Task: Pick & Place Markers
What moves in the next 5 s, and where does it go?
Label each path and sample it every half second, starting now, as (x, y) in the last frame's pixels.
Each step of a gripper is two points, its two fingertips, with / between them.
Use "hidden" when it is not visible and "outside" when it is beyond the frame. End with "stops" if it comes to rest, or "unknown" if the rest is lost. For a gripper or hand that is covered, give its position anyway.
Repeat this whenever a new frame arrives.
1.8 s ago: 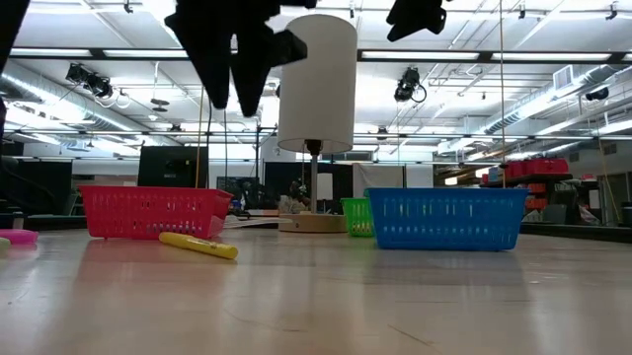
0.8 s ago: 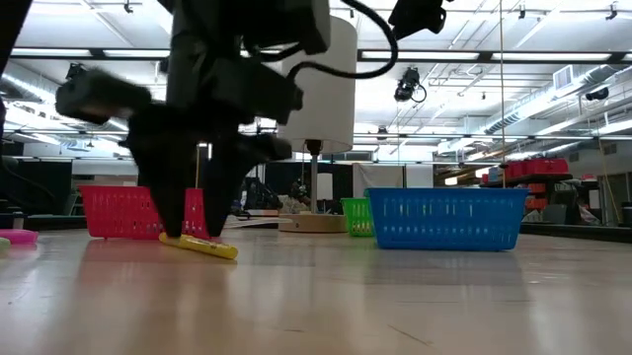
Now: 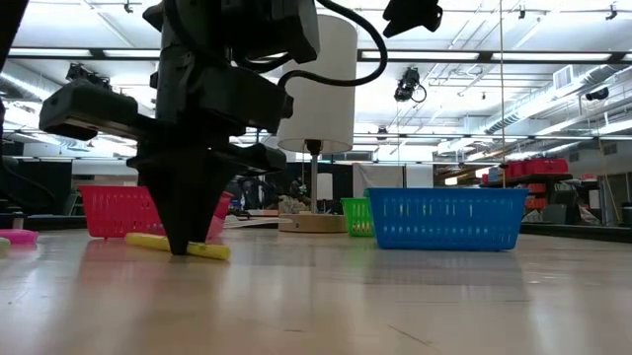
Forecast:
yellow marker: (178, 246) (182, 196) (226, 91) (245, 32) (255, 4) hidden hidden hidden (346, 6) (356, 28) (374, 66)
robot's left gripper: (179, 265)/(174, 266) (200, 197)/(196, 197) (244, 84)/(242, 84) (262, 24)/(262, 25) outside outside outside outside outside outside outside
robot's right gripper: (384, 20)/(385, 35) (385, 21)/(388, 37) (396, 5)/(404, 32) outside outside outside outside outside outside (398, 46)/(399, 48) (419, 77)/(419, 78)

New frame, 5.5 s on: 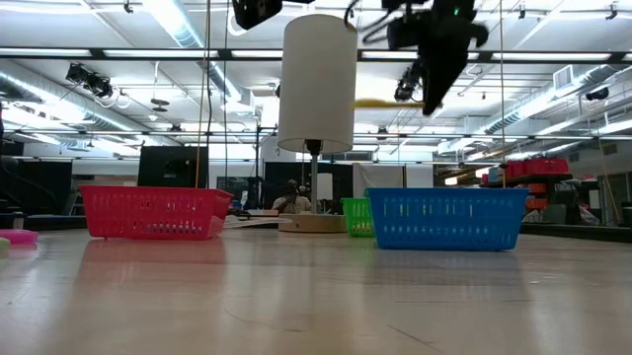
robot's left gripper: outside (300, 7)/outside (296, 8)/outside (286, 1)/outside (284, 1)/outside (288, 14)/outside (306, 17)/outside (262, 12)/outside (120, 48)/(114, 17) (4, 45)/outside outside
robot's right gripper: (428, 111)/(427, 112) (424, 162)/(423, 162) (416, 183)/(415, 183) (419, 184)/(413, 181) (423, 184)/(414, 180) (384, 98)/(380, 108) outside outside outside outside outside

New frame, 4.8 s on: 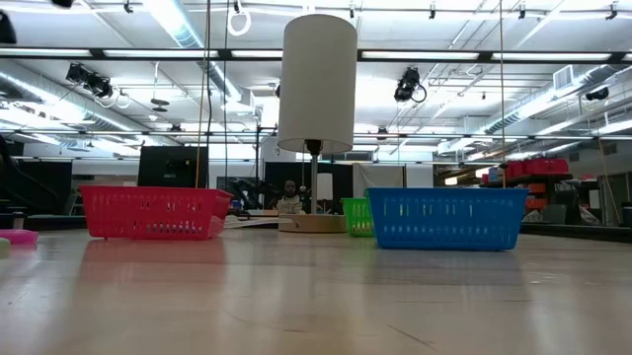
green marker: (2, 245) (2, 245) (1, 245) (0, 245) hidden (30, 71) (56, 70) (99, 67) (140, 79) (168, 100) (176, 121)
robot's left gripper: outside outside outside outside outside outside (112, 27)/(110, 23) (142, 28)/(140, 25) (160, 82)/(159, 81) (185, 106)/(184, 105) (200, 110)/(199, 109)

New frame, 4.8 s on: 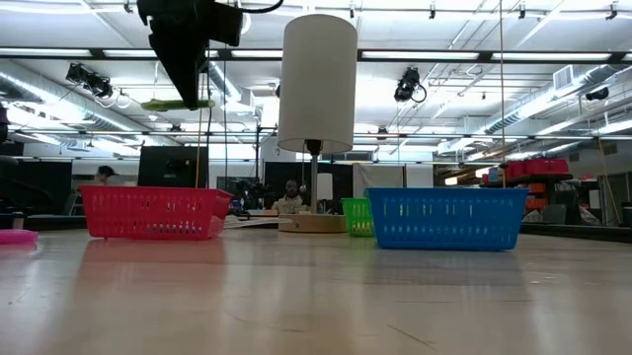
green marker: (178, 105) (173, 146) hidden hidden hidden hidden hidden hidden hidden hidden hidden
robot's left gripper: (194, 107)/(193, 106) (187, 145)/(187, 145) (181, 193)/(180, 192) (176, 209)/(175, 209) (177, 206)/(170, 203) (159, 174)/(154, 164) (114, 136)/(120, 124) (73, 131)/(102, 127) (43, 124)/(88, 124) (31, 131)/(82, 135) outside/(26, 153)

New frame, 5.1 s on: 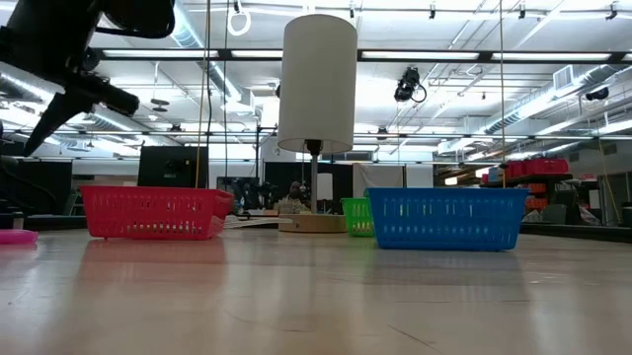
pink marker: (12, 237) (12, 237) (11, 237) (8, 238) hidden hidden hidden hidden (6, 174) (42, 170) (87, 166)
robot's left gripper: outside/(22, 155) outside/(18, 201) outside/(16, 240) outside outside outside outside outside outside outside (36, 149)/(36, 149)

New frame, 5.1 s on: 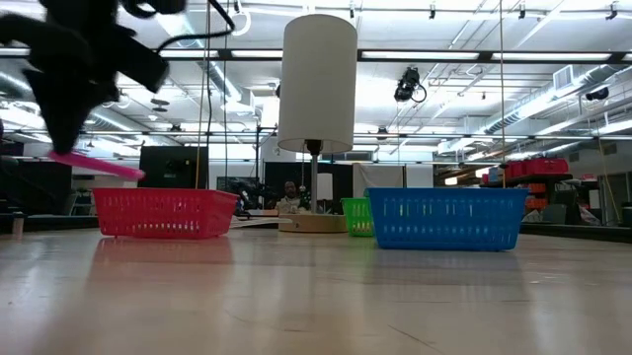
pink marker: (96, 165) (150, 171) (173, 175) (173, 177) hidden hidden hidden hidden hidden hidden hidden
robot's left gripper: (63, 152)/(63, 152) (131, 163)/(131, 163) (153, 166)/(153, 166) (156, 165)/(151, 166) (160, 164)/(147, 166) (152, 165)/(145, 166) (94, 159)/(96, 153) outside outside outside outside

